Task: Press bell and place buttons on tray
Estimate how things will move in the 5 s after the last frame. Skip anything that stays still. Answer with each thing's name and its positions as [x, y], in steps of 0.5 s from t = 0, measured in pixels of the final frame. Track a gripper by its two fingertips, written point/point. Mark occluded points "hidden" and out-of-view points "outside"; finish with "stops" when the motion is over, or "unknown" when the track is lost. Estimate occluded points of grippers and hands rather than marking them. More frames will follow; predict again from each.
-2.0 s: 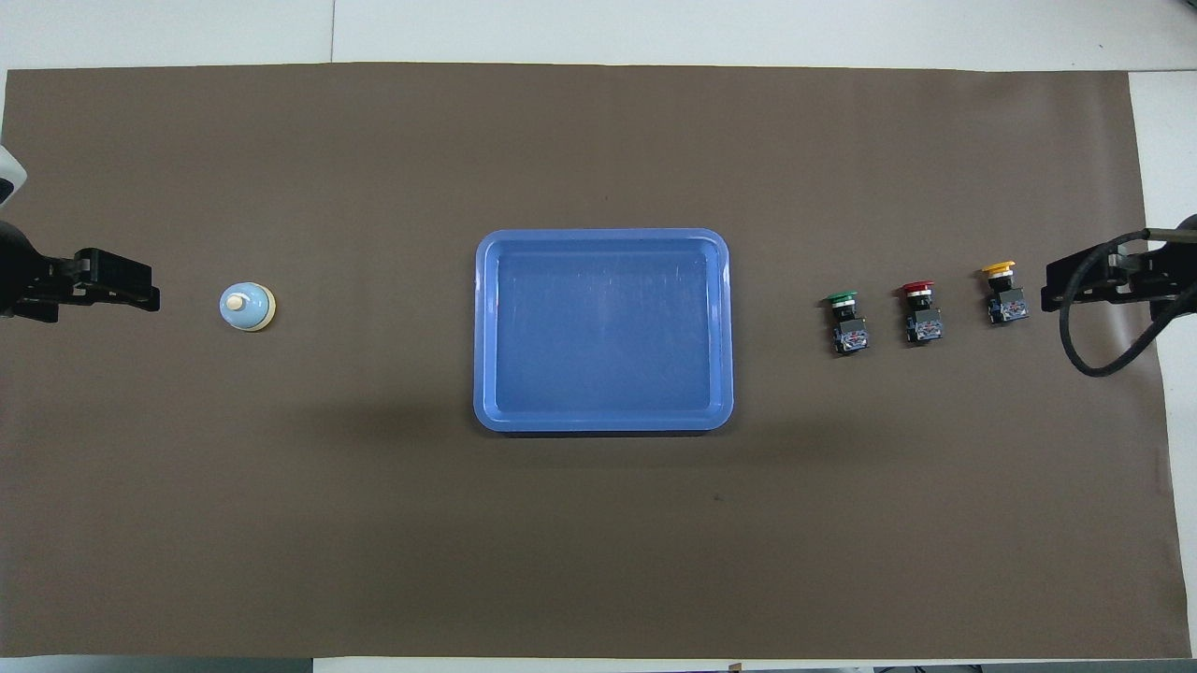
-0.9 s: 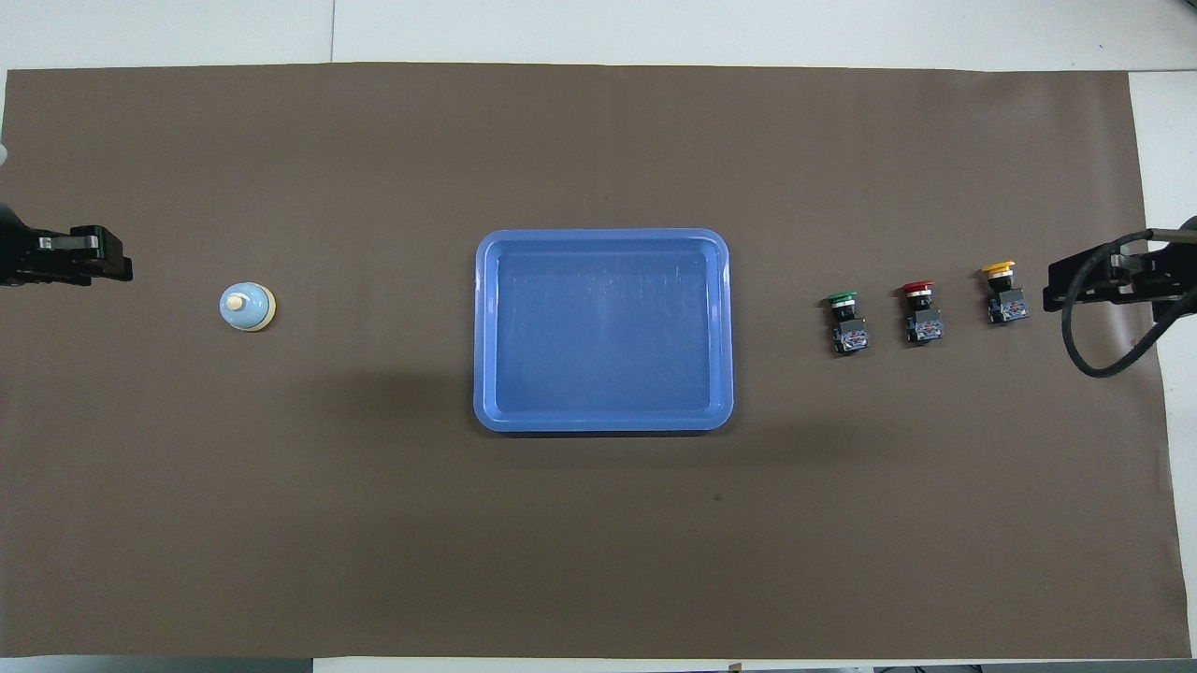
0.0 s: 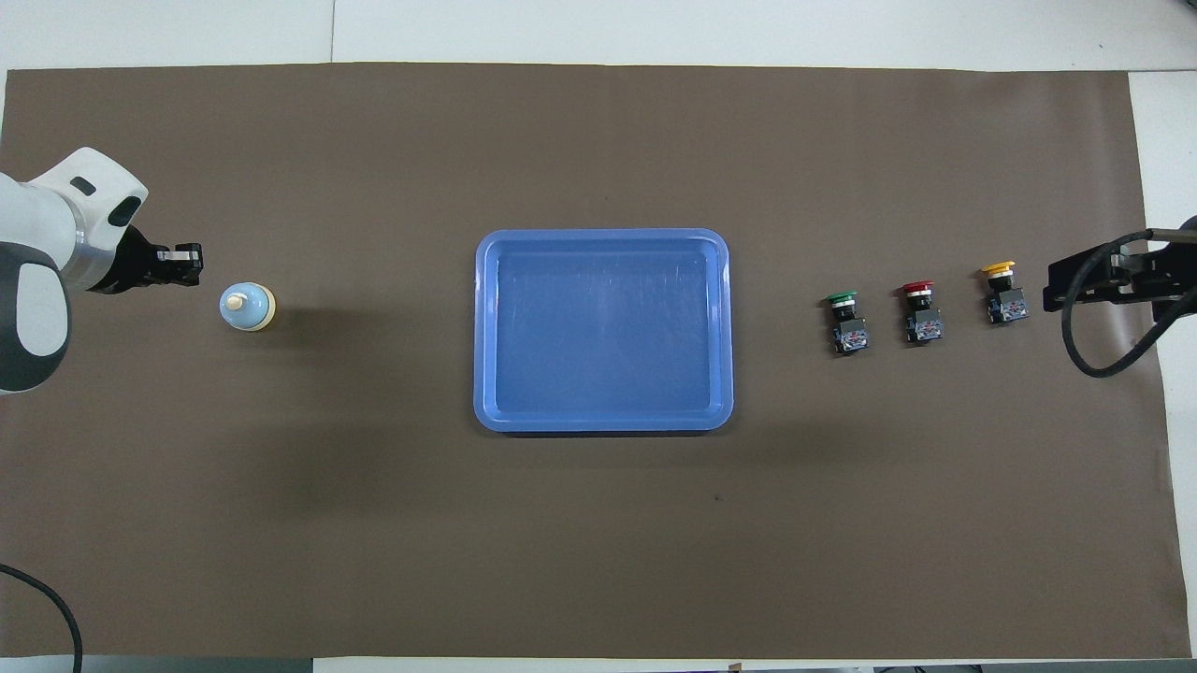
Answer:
yellow-capped push button: [1004, 293] [1004, 293] [1004, 293] [1004, 293] [1004, 293] [1004, 293] [1004, 293] [1004, 293] [1004, 293] [1002, 292] [969, 276]
robot's left gripper: [184, 270]/[184, 270] [218, 293]/[218, 294] [227, 297]/[227, 297] [202, 287]/[187, 289] [195, 315]/[110, 322] [191, 312]/[103, 317] [187, 319]/[97, 325] [191, 325]/[101, 329] [160, 324]/[64, 329] [149, 324]/[53, 330] [149, 324]/[53, 330]
robot's right gripper: [1158, 307]/[1053, 298] [1158, 307]/[1053, 298] [1158, 307]/[1053, 298] [1158, 307]/[1053, 298] [1192, 299]/[1089, 307] outside/[1133, 273] [1123, 253]/[1047, 254] [1067, 288]/[1000, 302] [1036, 280]/[974, 294] [1012, 287]/[984, 291] [1000, 267]/[971, 269]

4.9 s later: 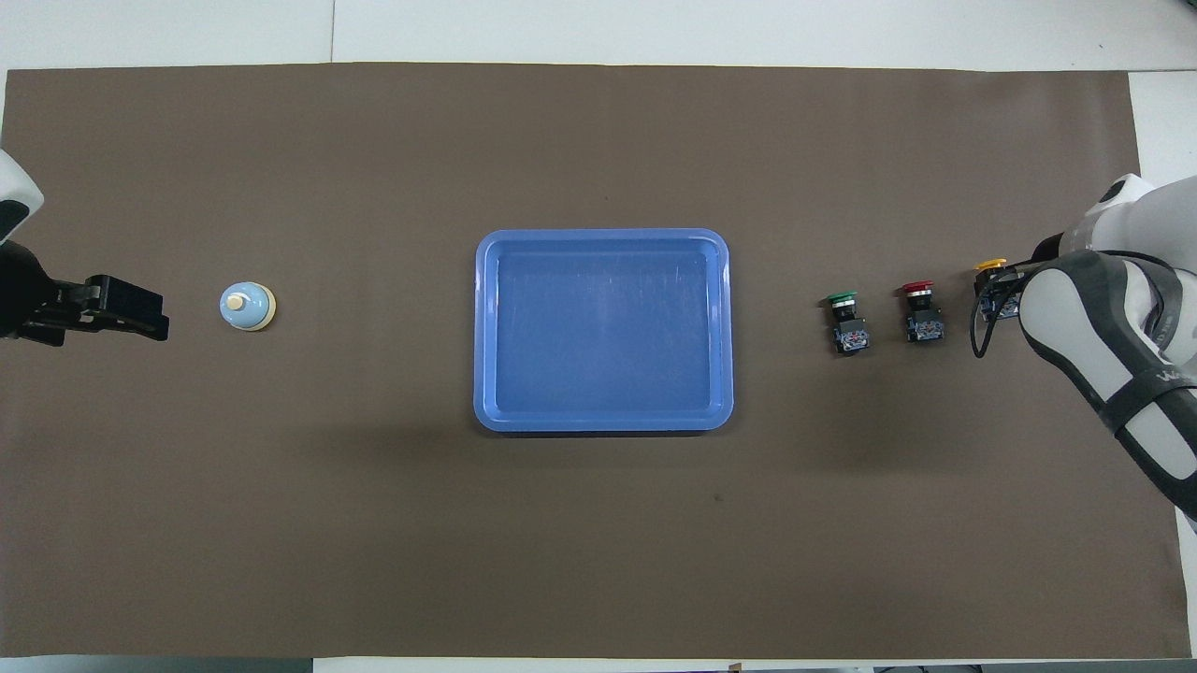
yellow-capped push button: [999, 290] [905, 245] hidden hidden [685, 312] stops
red-capped push button: [922, 312] [922, 312] [922, 312] hidden hidden hidden [922, 312] [922, 312] [922, 301] [851, 289] [718, 280]
robot's right gripper: [1009, 283]/[981, 287] [897, 248]/[865, 244] [712, 296]/[681, 291] [701, 308]/[660, 301] [787, 286]/[717, 276] [968, 285]/[898, 280] [961, 318]/[894, 316] [962, 323]/[898, 330] [935, 323]/[907, 325] [886, 287]/[854, 283] [679, 312]/[648, 308]

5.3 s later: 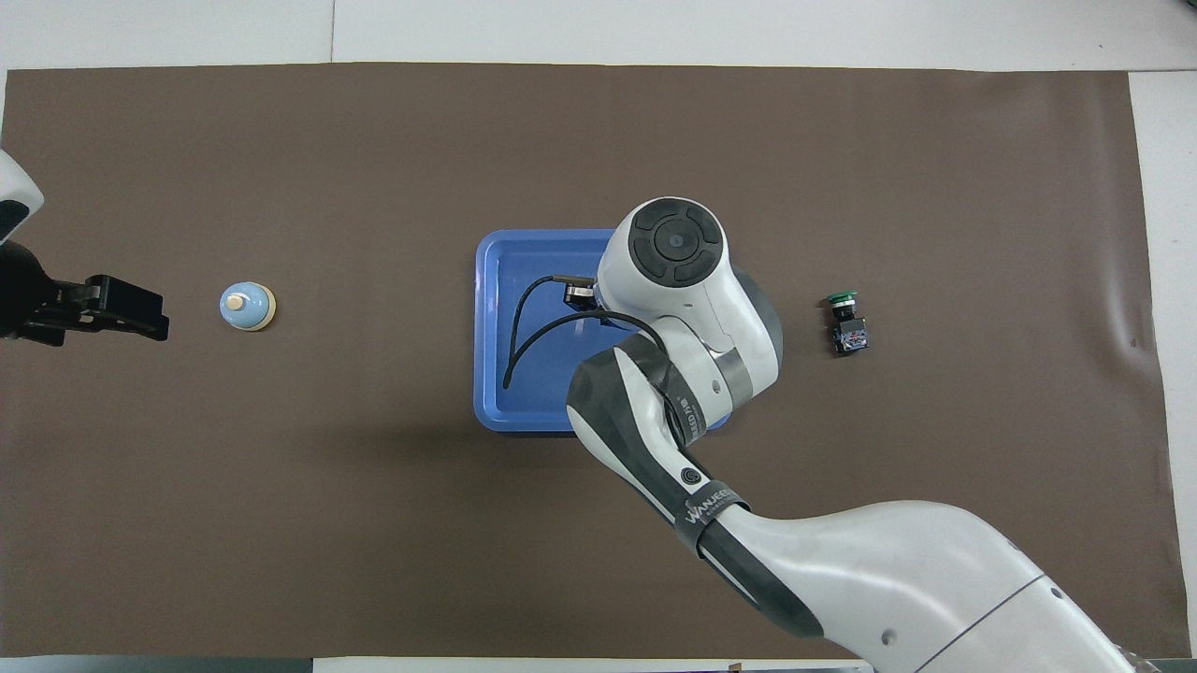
green-capped push button: [847, 323] [847, 323] [847, 323] [847, 323] [847, 323] [847, 323] [843, 322] [824, 299] [808, 277] hidden hidden
robot's right gripper: [628, 315]/[599, 310] [644, 322]/[583, 311] [797, 261]/[722, 261] [904, 269]/[833, 276] [890, 290]/[823, 298] [874, 307]/[810, 315] [851, 317]/[823, 319] [857, 298]/[828, 298] [756, 291]/[725, 286] [614, 320]/[583, 314] [556, 338]/[527, 332]

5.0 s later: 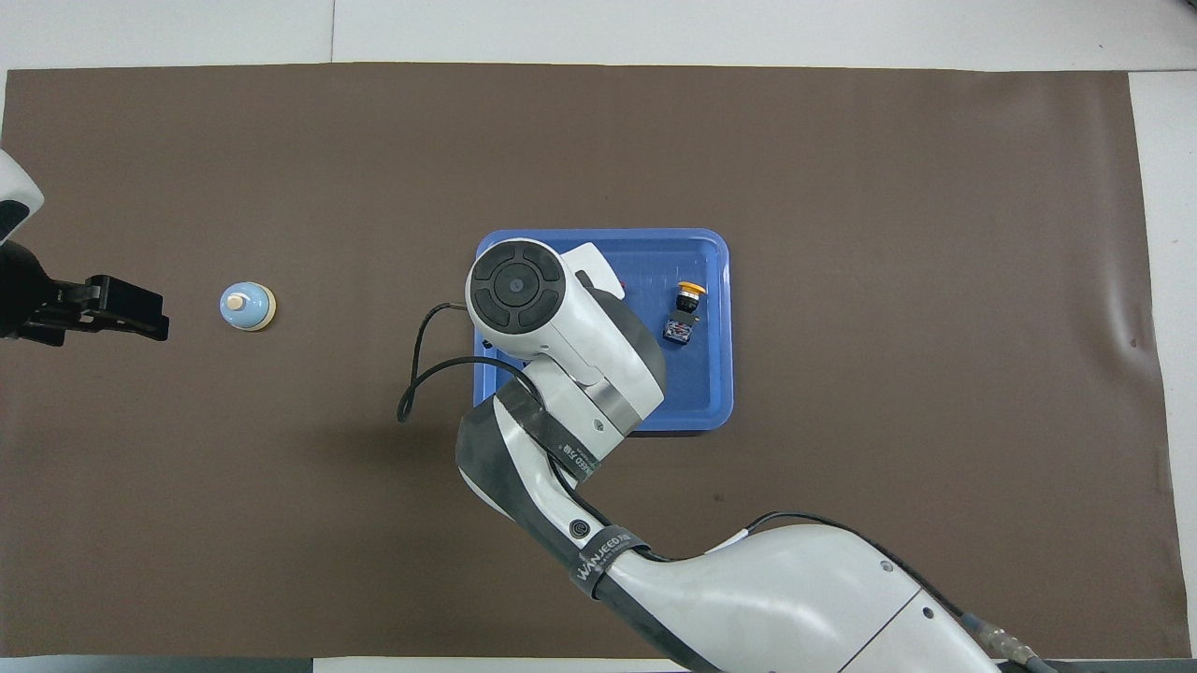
robot's left gripper: [149, 324]/[53, 331] [149, 324]/[53, 331] [149, 324]/[53, 331] [149, 324]/[53, 331] [149, 324]/[53, 331] [149, 324]/[53, 331] [149, 324]/[53, 331] [149, 324]/[53, 331] [148, 322]/[52, 328] [68, 288]/[51, 292] [177, 278]/[176, 279]
robot's right gripper: [556, 338]/[527, 332] [557, 329]/[529, 322] [562, 327]/[535, 320] [601, 306]/[535, 291] [780, 243]/[695, 233] [1020, 252]/[913, 255] [1101, 282]/[993, 284] [1133, 269]/[1027, 267] [1128, 275]/[1023, 273] stops

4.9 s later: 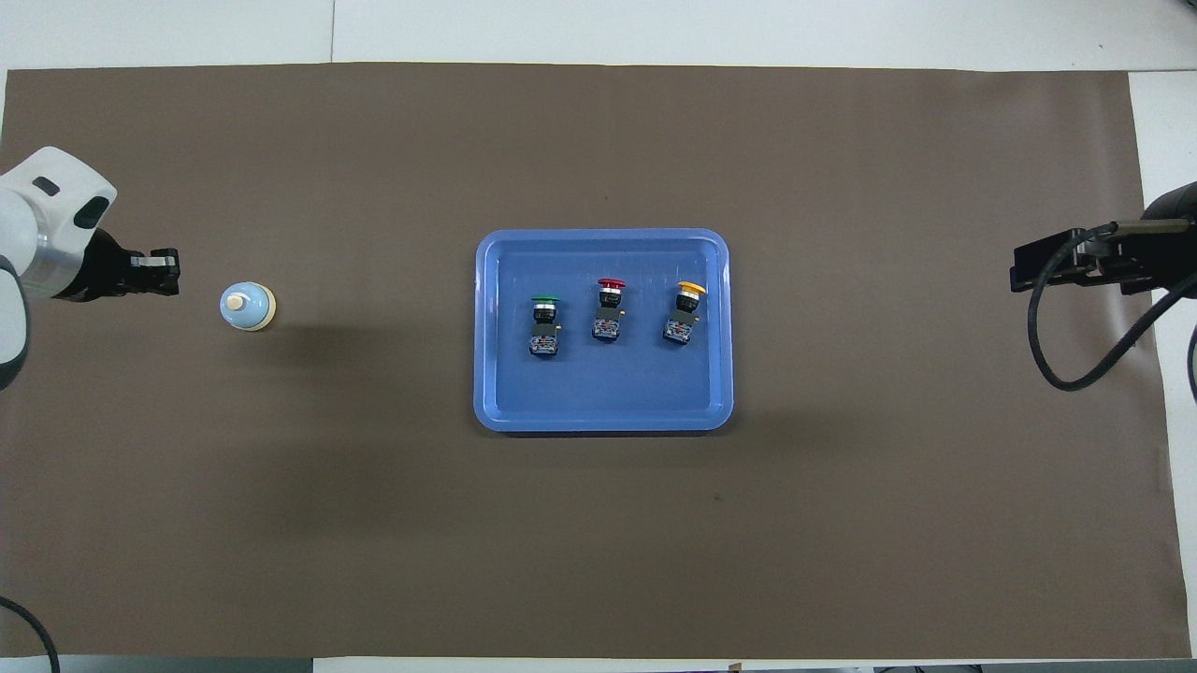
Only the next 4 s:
robot's left gripper: [161, 280]/[161, 280] [220, 281]/[220, 281] [231, 293]/[231, 293] [213, 286]/[200, 288] [168, 318]/[83, 327] [175, 336]/[84, 345] [180, 342]/[89, 350] [177, 339]/[85, 347] [162, 328]/[66, 335]

